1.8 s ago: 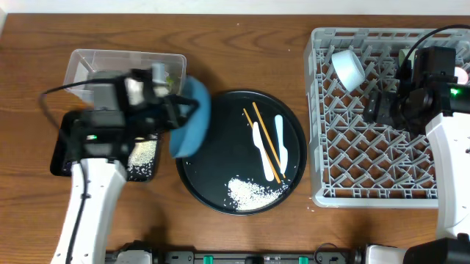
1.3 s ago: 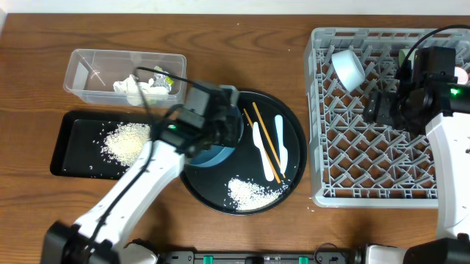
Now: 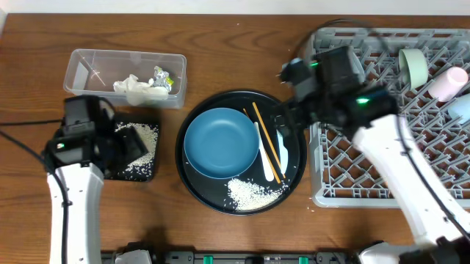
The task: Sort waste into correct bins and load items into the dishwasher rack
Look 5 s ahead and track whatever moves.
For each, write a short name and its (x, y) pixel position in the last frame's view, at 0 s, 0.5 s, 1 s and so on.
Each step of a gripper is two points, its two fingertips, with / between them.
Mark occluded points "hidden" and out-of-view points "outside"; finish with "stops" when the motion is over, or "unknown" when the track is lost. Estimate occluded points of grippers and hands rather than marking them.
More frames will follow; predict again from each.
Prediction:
blue bowl: (221, 143) (221, 143) (220, 144) (223, 137) (255, 107) (356, 76) (401, 69) (408, 79) (406, 87) (382, 88) (363, 91)
robot's right gripper: (266, 118)/(294, 103) (246, 132)/(266, 125) (246, 137)/(258, 133) (253, 136)/(253, 136) (292, 85)/(292, 85) (435, 66)/(435, 66) outside outside (455, 88)/(455, 88) (433, 89)/(436, 89) (356, 91)/(385, 88)

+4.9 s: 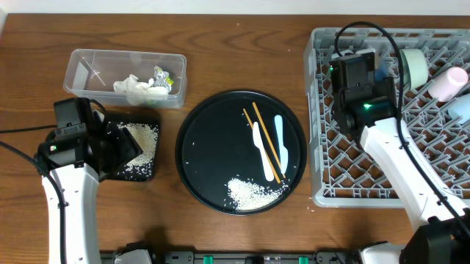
blue bowl: (363, 89) (362, 95) (361, 99) stops
white plastic knife: (262, 151) (262, 151) (262, 151) (262, 151) (262, 151) (262, 151) (262, 151) (262, 151) (262, 149) (263, 147) (293, 136)
robot's right gripper: (362, 90)/(390, 87) (349, 92)/(386, 89) (317, 101)/(348, 93) (256, 136)/(277, 127) (246, 155)/(262, 150) (252, 152)/(268, 148) (256, 154)/(266, 151) (260, 153)/(262, 152) (261, 152)/(261, 152) (262, 146)/(262, 146) (286, 128)/(286, 128)

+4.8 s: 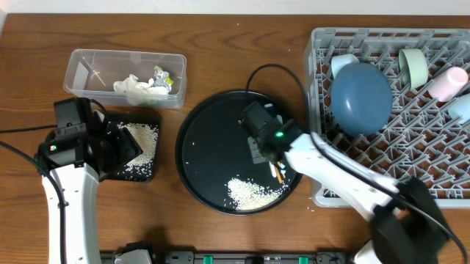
white plastic knife: (267, 146) (332, 122) (398, 118) (411, 130) (405, 138) (406, 136) hidden (406, 136) stops
light blue plastic knife: (281, 144) (281, 144) (281, 144) (281, 144) (281, 144) (281, 144) (281, 144) (281, 144) (281, 144) (283, 141) (286, 132)
robot's right gripper: (268, 144)/(268, 144) (338, 118)/(338, 118) (400, 117)/(400, 117) (420, 124)/(420, 124) (405, 128)/(428, 127) (357, 90)/(378, 85) (274, 122)/(290, 114) (273, 139)/(287, 138) (278, 141)/(285, 141) (280, 141)/(281, 141) (284, 125)/(284, 125)

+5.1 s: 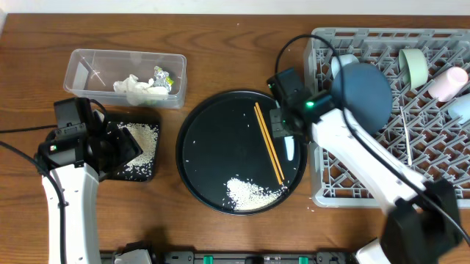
light blue plastic knife: (286, 131) (284, 95) (283, 71) stops
wooden chopstick: (270, 141) (270, 141) (270, 141) (270, 141) (270, 141) (270, 141) (271, 140) (271, 140) (292, 115) (365, 101) (416, 105)
robot's right gripper: (287, 123)/(287, 123) (372, 107)/(372, 107) (363, 108)/(364, 108) (321, 111)/(332, 108) (271, 132)/(281, 127) (269, 143)/(278, 139) (271, 143)/(277, 140) (271, 142)/(271, 142) (291, 110)/(291, 110) (383, 102)/(383, 102) (422, 108)/(422, 108)

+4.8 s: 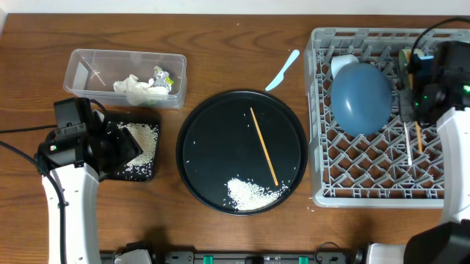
wooden chopstick: (414, 102) (419, 111) (395, 142) (395, 142) hidden (395, 142) stops
wooden chopstick: (264, 147) (264, 147) (264, 147) (264, 147) (264, 147) (264, 147) (264, 147) (264, 146) (346, 114) (411, 92) (408, 110)
robot's right gripper: (416, 106)/(416, 106) (420, 115)/(420, 115) (405, 117)/(420, 116) (383, 99)/(395, 97) (284, 119)/(298, 113) (253, 153)/(267, 148) (263, 153)/(266, 152) (267, 150)/(267, 150) (344, 90)/(344, 90) (414, 105)/(414, 105) (418, 117)/(418, 117)

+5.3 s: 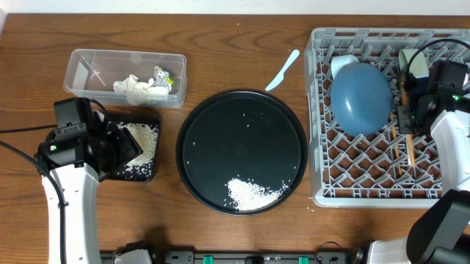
wooden chopstick: (407, 120) (400, 134) (397, 139) stops
robot's left gripper: (114, 161)/(136, 146) (127, 151)/(152, 140) (196, 80)/(228, 85) (235, 63)/(262, 76) (262, 71)/(286, 86) (264, 80)/(285, 94) (268, 80)/(286, 92) (272, 83)/(281, 90) (274, 85)/(279, 88) stops
robot's right gripper: (410, 121)/(419, 120) (388, 117)/(406, 117) (381, 121)/(399, 123) (380, 123)/(397, 126) (380, 125)/(396, 128) (380, 126)/(396, 128) (376, 126)/(391, 128) stops

